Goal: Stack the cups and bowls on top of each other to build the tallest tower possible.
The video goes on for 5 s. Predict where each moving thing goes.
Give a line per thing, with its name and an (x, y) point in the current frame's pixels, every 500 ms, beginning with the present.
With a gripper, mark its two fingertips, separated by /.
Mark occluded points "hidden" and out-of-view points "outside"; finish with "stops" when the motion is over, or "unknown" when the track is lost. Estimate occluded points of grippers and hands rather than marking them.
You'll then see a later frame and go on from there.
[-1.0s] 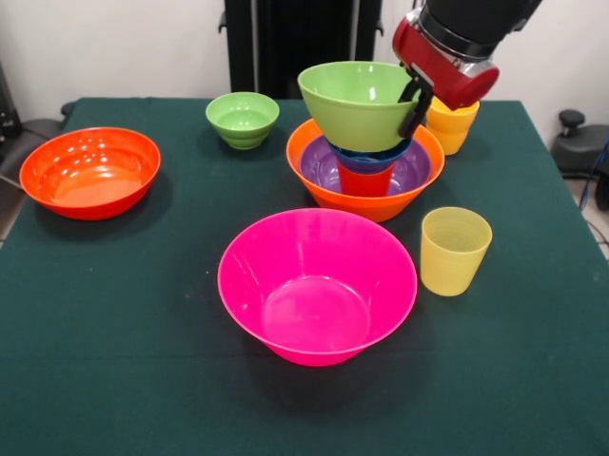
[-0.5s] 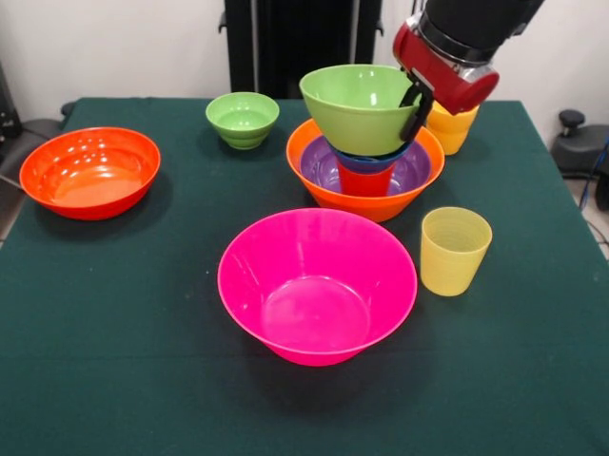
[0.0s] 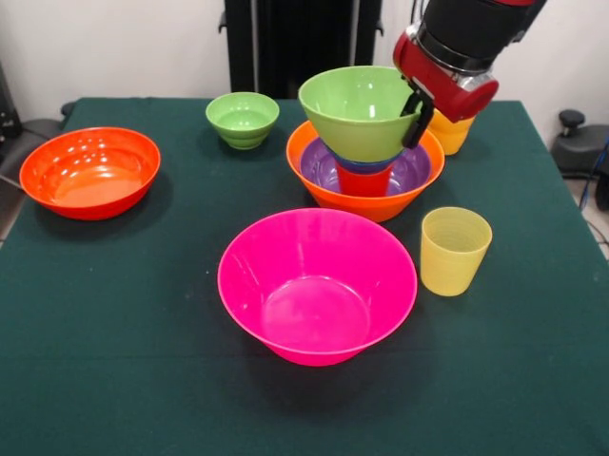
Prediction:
large green bowl: (361, 114) (358, 115) (361, 118) (348, 138) (356, 149) (357, 150) (353, 149) (337, 143) (339, 138) (344, 133) (368, 102)
gripper: (404, 145)/(404, 145) (402, 148)/(402, 148) (406, 152)/(401, 146) (420, 162)/(396, 139) (425, 164)/(402, 140) (426, 164)/(402, 140) (424, 164)/(400, 140) (396, 156)/(396, 156) (396, 155)/(396, 155) (400, 143)/(400, 143) (417, 112)/(417, 112)

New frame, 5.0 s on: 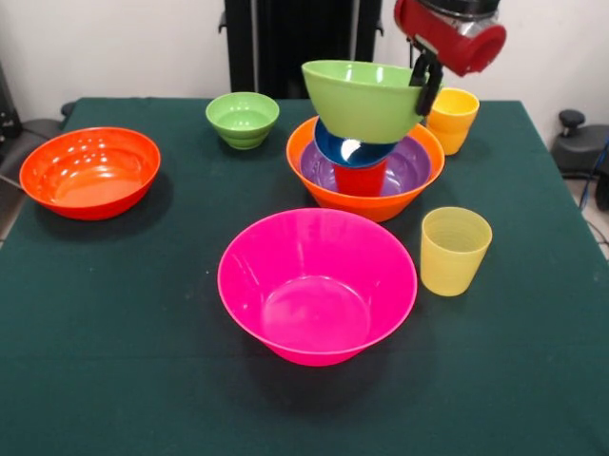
large green bowl: (368, 102) (378, 85) (377, 85) (368, 92) (362, 105) (362, 103) stops
gripper: (417, 112)/(417, 112) (424, 92)/(424, 92) (423, 92)/(423, 92) (411, 103)/(411, 103) (409, 123)/(409, 123) (407, 128)/(407, 128) (413, 135)/(402, 125) (423, 147)/(400, 126) (429, 144)/(405, 123) (440, 103)/(415, 82) (444, 51)/(417, 29)

